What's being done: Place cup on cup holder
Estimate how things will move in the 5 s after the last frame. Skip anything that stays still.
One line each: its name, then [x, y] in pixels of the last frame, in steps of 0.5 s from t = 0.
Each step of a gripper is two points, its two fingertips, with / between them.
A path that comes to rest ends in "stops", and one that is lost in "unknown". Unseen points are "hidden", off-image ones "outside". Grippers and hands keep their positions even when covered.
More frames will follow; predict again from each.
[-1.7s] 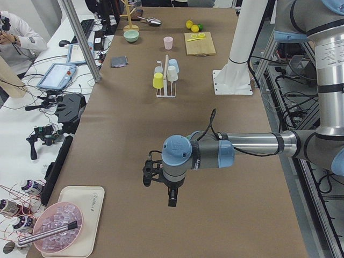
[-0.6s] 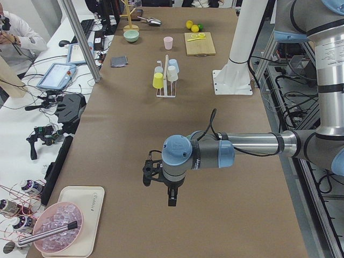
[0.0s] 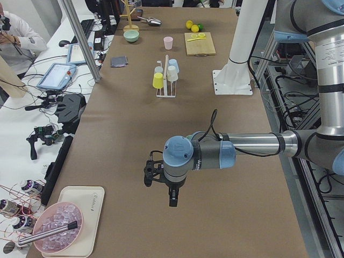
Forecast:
robot's left gripper: [172, 201]/[174, 180] [170, 200]/[172, 178] [168, 199]/[170, 178] [155, 197]/[159, 176] [137, 188]/[142, 169] [123, 180]/[127, 163] [121, 175]/[123, 159] [125, 168]/[126, 152] [138, 157]/[139, 143] [143, 150]/[145, 137] [153, 145]/[155, 132]
robot's right gripper: [173, 4]/[174, 0] [172, 4]/outside [171, 4]/[173, 0] [165, 8]/[166, 4] [153, 19]/[154, 14] [146, 30]/[148, 25] [149, 40]/[150, 34] [156, 43]/[155, 37] [160, 43]/[159, 38] [161, 45]/[160, 40] [164, 47]/[164, 42]

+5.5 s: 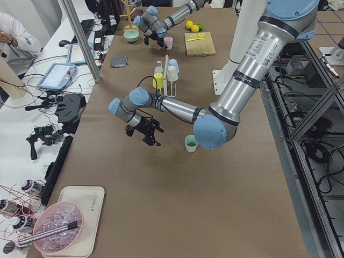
pink cup: [168, 43] [168, 43] [168, 43] [168, 43] [169, 43] [169, 43] [169, 43] [168, 42] [162, 38] [156, 33] [149, 27]
robot's left gripper: [160, 145]/[163, 133] [168, 149]/[171, 137] [173, 147]/[175, 135] [177, 148]/[178, 136] [180, 149]/[182, 136] [183, 149]/[184, 137] [185, 150]/[186, 138] [186, 151]/[187, 139] [187, 152]/[188, 140] [188, 152]/[189, 140] [190, 150]/[190, 141]
robot's right gripper: [167, 48]/[166, 43] [168, 49]/[167, 44] [169, 49]/[168, 44] [169, 49]/[168, 44] [169, 49]/[169, 44] [170, 49]/[169, 44] [170, 49]/[170, 45] [170, 48]/[169, 44] [164, 45]/[164, 41] [156, 40]/[156, 36] [146, 31]/[145, 29]

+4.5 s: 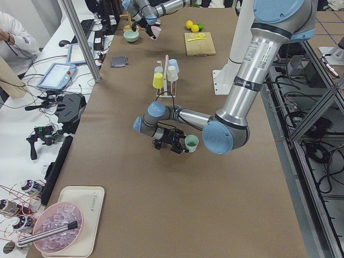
pink cup: [155, 33] [148, 26] [141, 20] [138, 21] [135, 24] [140, 30] [147, 37] [154, 43] [154, 47] [151, 50] [151, 52]
green cup: [191, 144] [192, 143] [193, 143] [193, 142] [193, 141] [186, 138] [176, 133] [167, 129] [155, 125] [141, 122] hidden
robot's left gripper: [188, 151]/[189, 140] [190, 150]/[190, 141] [192, 149]/[192, 141] [192, 149]/[192, 140] [191, 148]/[191, 140] [189, 147]/[188, 138] [181, 142]/[181, 133] [166, 136]/[166, 127] [148, 134]/[148, 125] [134, 130]/[134, 120] [123, 122]/[125, 111]
robot's right gripper: [155, 39]/[155, 36] [145, 31]/[144, 28] [140, 25]/[136, 21] [137, 25]/[132, 20] [136, 29]/[131, 24] [139, 34]/[134, 31] [148, 40]/[142, 38] [156, 45]/[150, 44] [151, 45]/[145, 43] [147, 49]/[141, 47] [151, 55]/[145, 52]

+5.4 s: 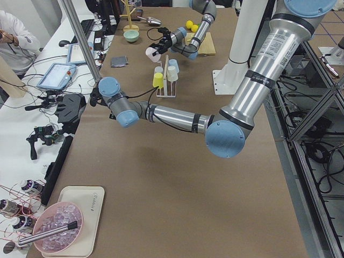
pink cup: [153, 54] [155, 56] [157, 57] [159, 62] [160, 65] stops
green cup: hidden hidden hidden [123, 67] [130, 63] [142, 59] [154, 58] [164, 57] [166, 59] [165, 62] [165, 63]
robot's left gripper: [116, 116]/[118, 106] [110, 104]/[113, 94] [112, 89]/[116, 79] [121, 75]/[125, 65] [128, 69]/[132, 58] [141, 65]/[146, 55] [155, 63]/[161, 55] [162, 62]/[168, 54] [163, 63]/[170, 55] [161, 66]/[167, 58] [162, 69]/[168, 61]
robot's right gripper: [152, 55]/[146, 53] [154, 58]/[149, 55] [156, 58]/[150, 56] [158, 57]/[150, 55] [153, 50]/[145, 48] [145, 38]/[137, 36] [138, 37]/[132, 33] [140, 31]/[136, 24] [150, 29]/[147, 21] [152, 19]/[150, 11] [157, 16]/[156, 8]

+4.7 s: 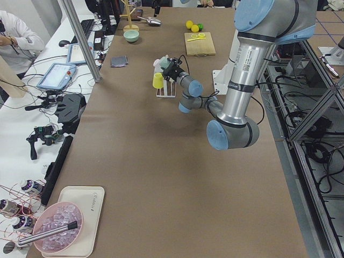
green cup: [165, 63] [165, 64] [166, 65] [166, 65] [167, 70] [167, 76] [168, 81] stops
robot's left gripper: [161, 68]/[167, 60] [163, 70]/[169, 62] [163, 71]/[169, 63] [162, 70]/[168, 62] [161, 73]/[166, 65] [161, 74]/[166, 66] [160, 75]/[168, 64] [159, 75]/[167, 63] [140, 84]/[148, 72] [120, 103]/[127, 91] [109, 118]/[114, 105]
robot's right gripper: [154, 17]/[152, 9] [159, 14]/[158, 7] [166, 6]/[166, 2] [169, 6]/[169, 1] [170, 8]/[170, 5] [171, 7]/[171, 4] stops

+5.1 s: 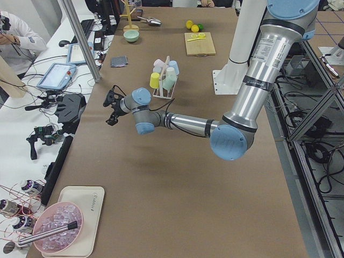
robot's left gripper: [107, 122]/[112, 108] [107, 148]/[111, 135] [116, 173]/[120, 160] [125, 184]/[126, 169] [136, 198]/[136, 181] [149, 202]/[149, 184] [160, 194]/[160, 175] [166, 188]/[165, 170] [175, 186]/[174, 167] [178, 182]/[176, 163] [180, 183]/[178, 164]

